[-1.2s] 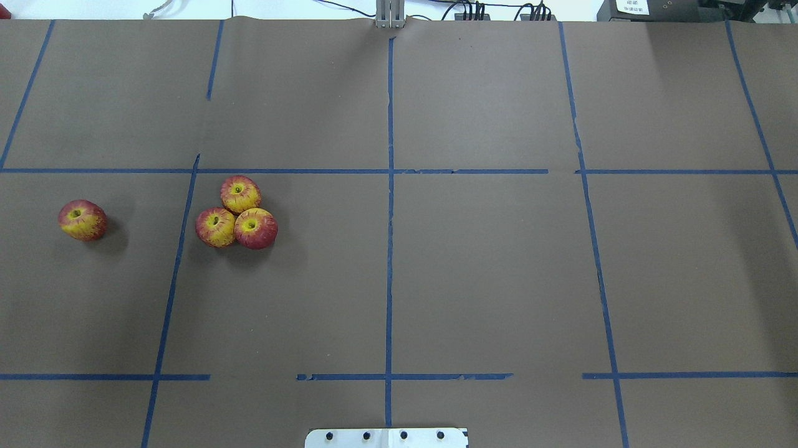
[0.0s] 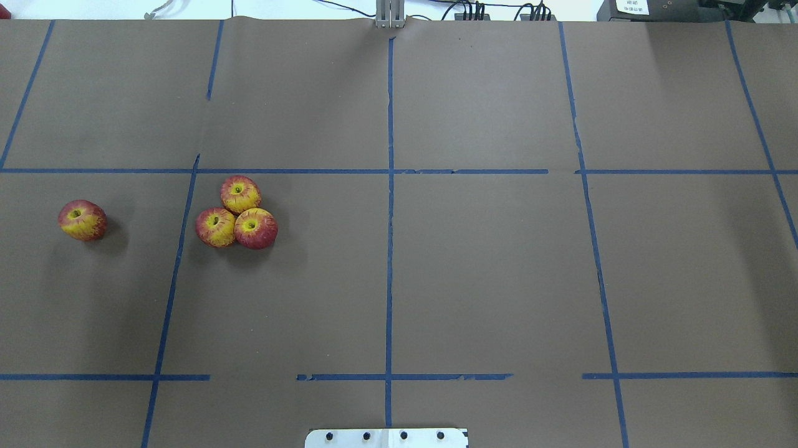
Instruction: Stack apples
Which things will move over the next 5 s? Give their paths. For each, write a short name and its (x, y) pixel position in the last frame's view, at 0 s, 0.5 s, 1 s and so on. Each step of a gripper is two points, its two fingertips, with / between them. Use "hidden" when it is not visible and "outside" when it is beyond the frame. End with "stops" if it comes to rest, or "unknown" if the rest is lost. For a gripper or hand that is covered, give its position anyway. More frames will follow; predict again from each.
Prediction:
red-yellow apple: (82, 220) (82, 220) (82, 220) (82, 220) (80, 220) (90, 210) (130, 185) (188, 177) (219, 196) (225, 205) (225, 208)
robot's left gripper: outside outside/(41, 186) (40, 188)/(82, 202) (64, 201)/(103, 214) (64, 210)/(102, 223) (73, 213)/(103, 223) (119, 176)/(154, 181) (184, 180)/(220, 181) (207, 198)/(242, 199) (211, 206)/(246, 208) (209, 207)/(248, 209)

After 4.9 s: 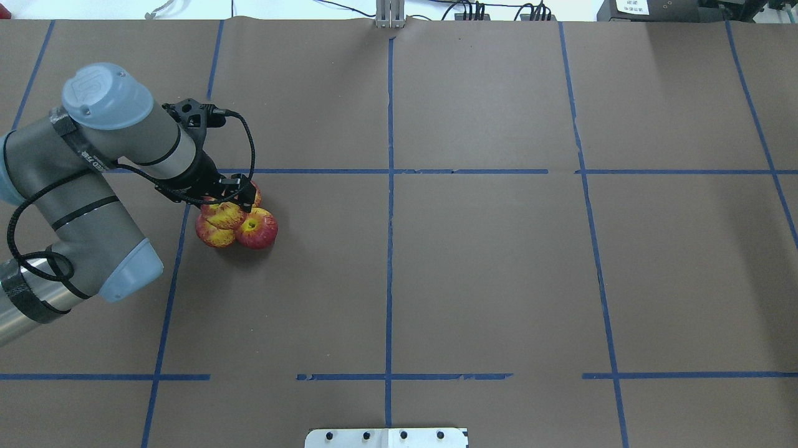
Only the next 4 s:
robot's left gripper: (210, 207)/(247, 209) (200, 197)/(246, 199) (71, 120)/(124, 127) outside outside outside outside outside outside

